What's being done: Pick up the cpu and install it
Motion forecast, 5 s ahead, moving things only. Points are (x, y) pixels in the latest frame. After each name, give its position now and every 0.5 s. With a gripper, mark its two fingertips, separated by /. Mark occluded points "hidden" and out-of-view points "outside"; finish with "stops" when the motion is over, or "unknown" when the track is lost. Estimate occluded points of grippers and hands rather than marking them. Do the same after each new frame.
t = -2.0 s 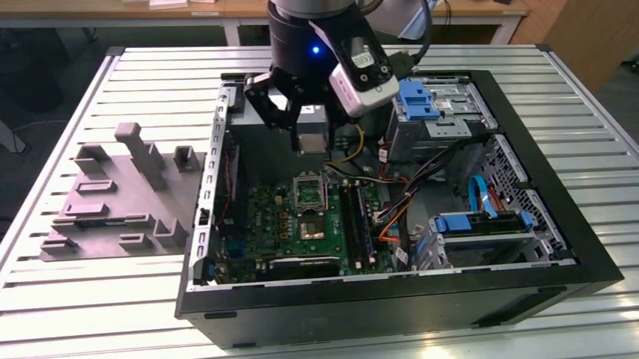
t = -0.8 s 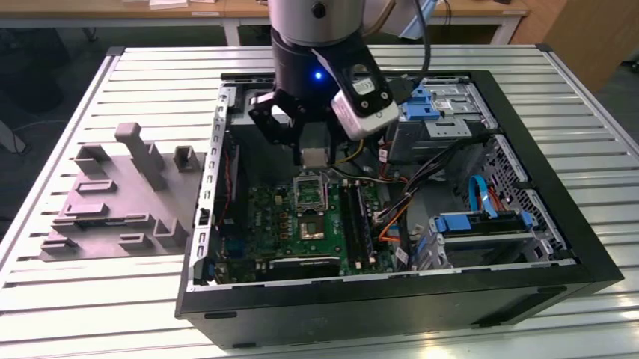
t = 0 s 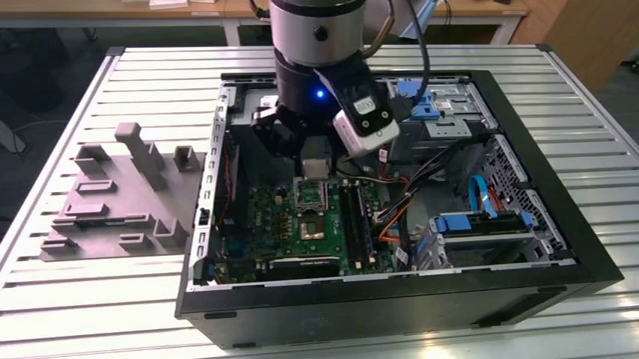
square silver CPU: (316, 169) (316, 173) (316, 177) (316, 181) (316, 183) (316, 183) (316, 184) (316, 186) (316, 191) (316, 195) (316, 200)
gripper: (332, 172)/(303, 174) (332, 176)/(304, 178) (332, 180)/(305, 182) (332, 184)/(305, 186) (332, 186)/(305, 188) (332, 187)/(305, 189) (332, 187)/(305, 189) (332, 189)/(305, 190) (331, 193)/(305, 195) (331, 198)/(305, 200) (331, 205)/(305, 207)

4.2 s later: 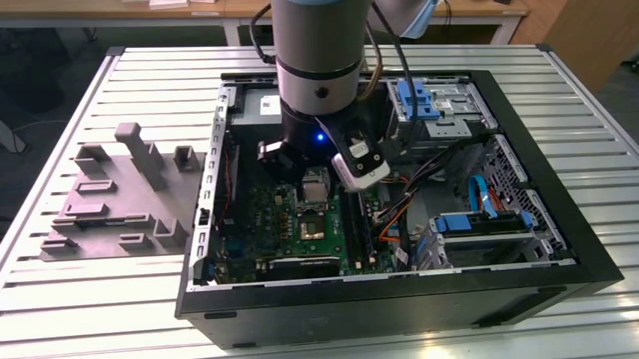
square silver CPU: (316, 192) (316, 197) (316, 202) (316, 207) (316, 211) (316, 213) (316, 215) (316, 217) (315, 219) stops
gripper: (331, 194)/(305, 196) (331, 201)/(305, 203) (331, 207)/(305, 209) (331, 211)/(306, 212) (331, 214)/(306, 216) (331, 217)/(306, 219) (331, 218)/(306, 220) (331, 219)/(306, 221) (330, 222)/(306, 224) stops

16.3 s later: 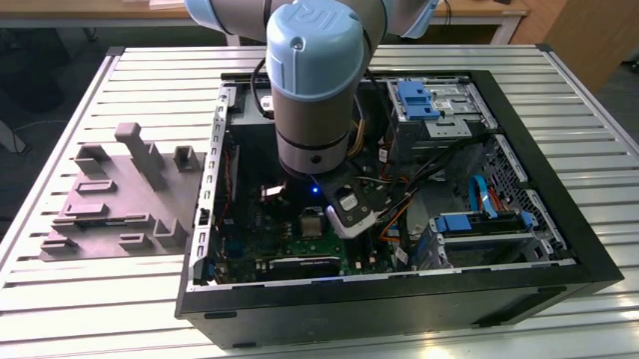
gripper: (328, 226)/(301, 229) (325, 224)/(304, 226) (318, 225)/(311, 226) (315, 225)/(314, 225) (314, 225)/(314, 225) (314, 225)/(314, 225) (314, 225)/(314, 225) (314, 223)/(314, 223) (314, 220)/(314, 220) stops

